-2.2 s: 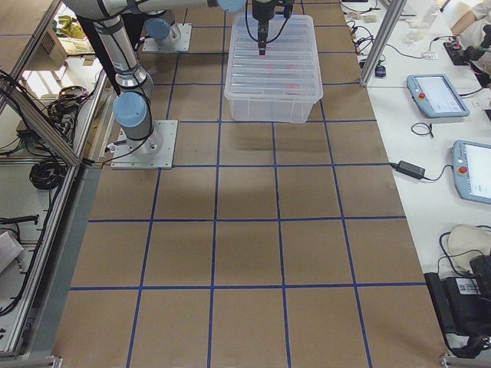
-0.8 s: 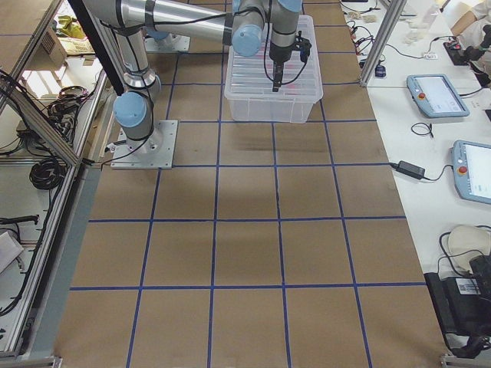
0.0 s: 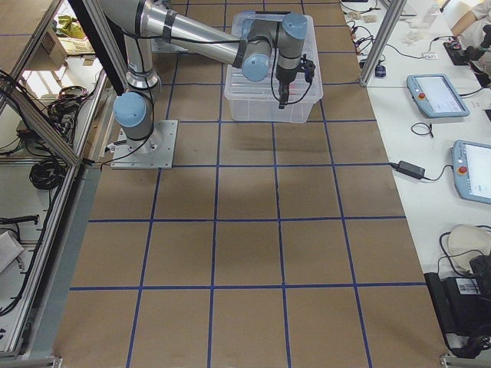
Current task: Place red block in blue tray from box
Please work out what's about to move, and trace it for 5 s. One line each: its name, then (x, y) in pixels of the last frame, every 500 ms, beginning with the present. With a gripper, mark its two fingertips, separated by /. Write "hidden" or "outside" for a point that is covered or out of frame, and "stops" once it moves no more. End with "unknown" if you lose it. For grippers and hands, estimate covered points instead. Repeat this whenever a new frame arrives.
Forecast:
clear ribbed plastic lid: (273, 54) (274, 57) (274, 64) (273, 73) (273, 83) (272, 90) (272, 94) stops
robot's left gripper: outside outside outside outside outside (260, 0)/(261, 10) (258, 19)/(259, 27) (255, 30)/(256, 37) (256, 39)/(257, 46) (260, 44)/(261, 51) (260, 47)/(262, 54)
robot's right gripper: (281, 91)/(282, 107) (281, 100)/(282, 116) (283, 108)/(285, 125) (283, 120)/(286, 138) (281, 133)/(285, 152) (280, 139)/(284, 159) (279, 144)/(282, 165) (281, 142)/(285, 162) (284, 125)/(288, 146) (275, 102)/(279, 123) (275, 81)/(278, 101)

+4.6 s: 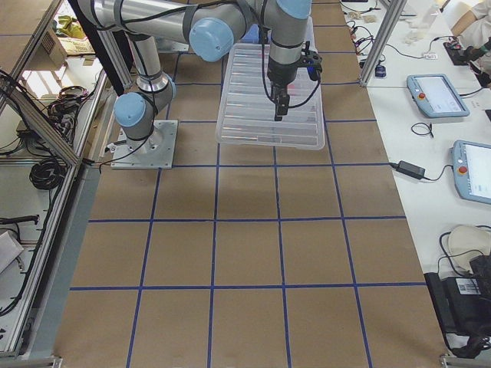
robot's left gripper: (260, 44)/(261, 51) (261, 47)/(262, 54) (262, 50)/(263, 56) (264, 49)/(265, 52) (273, 25)/(274, 28) outside outside (271, 1)/(272, 3) (270, 11)/(270, 14) (269, 19)/(269, 21) (269, 21)/(268, 24)
robot's right gripper: (275, 100)/(278, 121) (275, 77)/(278, 96) (275, 51)/(275, 67) (273, 43)/(272, 59) (271, 38)/(269, 53) stops

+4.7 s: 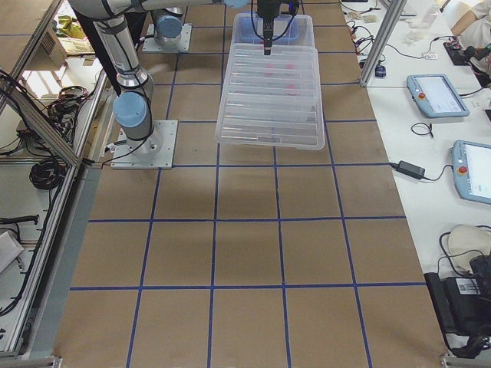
robot's left gripper: (269, 20)/(269, 23) (269, 19)/(269, 23) (274, 3)/(273, 11) outside outside outside outside stops
robot's right gripper: (268, 39)/(267, 54) (268, 39)/(267, 54) (268, 40)/(267, 54) (268, 40)/(267, 54) (268, 40)/(268, 54) (268, 40)/(268, 54) (268, 40)/(268, 54) (269, 42)/(270, 56) (276, 71)/(278, 88) (264, 130)/(266, 151) (260, 152)/(262, 174)

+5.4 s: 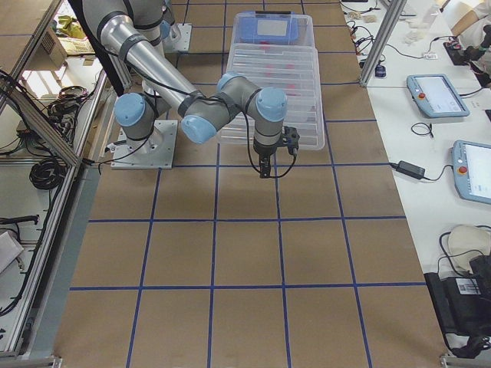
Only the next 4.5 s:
clear ribbed plastic lid: (272, 94) (272, 94) (273, 85) (274, 75) (274, 64) (274, 60) (273, 57) stops
robot's right gripper: (262, 155)/(263, 177) (265, 149)/(267, 171) (269, 137)/(271, 158) (271, 126)/(273, 146) (274, 113)/(275, 132) (274, 104)/(274, 122) (274, 100)/(275, 118) (281, 92)/(282, 110) (272, 69)/(272, 87) (266, 51)/(265, 67)

